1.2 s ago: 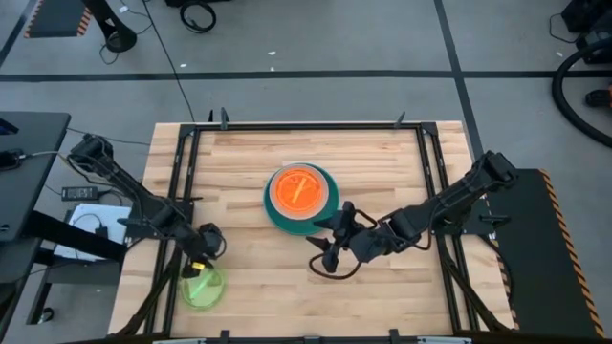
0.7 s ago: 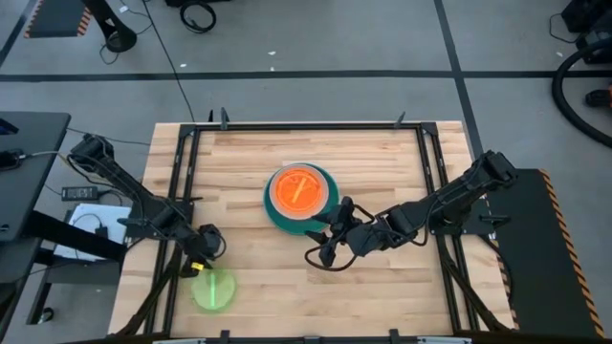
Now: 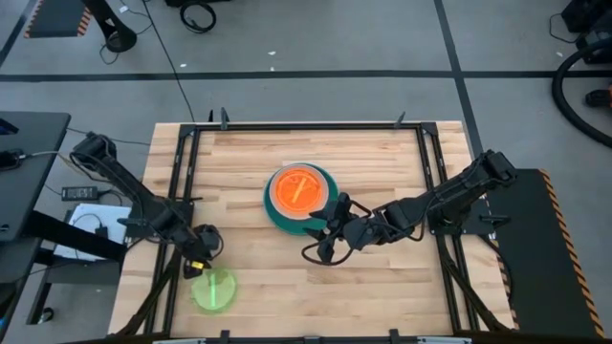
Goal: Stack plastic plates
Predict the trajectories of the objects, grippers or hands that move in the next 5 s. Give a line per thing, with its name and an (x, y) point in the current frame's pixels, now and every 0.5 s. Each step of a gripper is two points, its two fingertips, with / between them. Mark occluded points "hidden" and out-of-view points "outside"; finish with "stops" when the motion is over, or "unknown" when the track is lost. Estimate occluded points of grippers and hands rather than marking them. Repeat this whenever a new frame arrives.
translucent green plastic plate: (213, 290) (215, 292) (247, 274) (286, 219) (298, 192) stops
robot's left gripper: (211, 261)/(210, 269) (213, 268)/(213, 271) (234, 260)/(234, 260) (273, 197)/(273, 197) (280, 183)/(280, 183) (277, 182)/(278, 182) (275, 181)/(280, 181) (257, 157)/(262, 164) (243, 179)/(244, 186) (233, 178)/(233, 181) (233, 186)/(233, 187)
robot's right gripper: (303, 230)/(309, 215) (303, 230)/(309, 215) (309, 239)/(314, 223) (321, 233)/(329, 221) (322, 234)/(330, 221) (321, 232)/(330, 220) (320, 236)/(328, 222) (289, 189)/(292, 175) (326, 176)/(328, 169) (357, 178)/(358, 177) (373, 187)/(373, 187)

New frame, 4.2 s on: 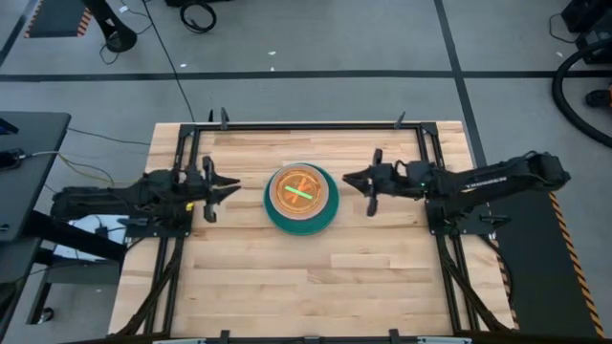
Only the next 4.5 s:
robot's left gripper: (241, 181)/(241, 187) (231, 182)/(232, 184) (233, 188)/(233, 189) (237, 196)/(237, 196) (238, 191)/(238, 191) (238, 197)/(238, 198) stops
robot's right gripper: (341, 178)/(342, 175) (362, 184)/(362, 183) (379, 189)/(379, 188) (380, 189)/(380, 189) (381, 199)/(381, 199) stops

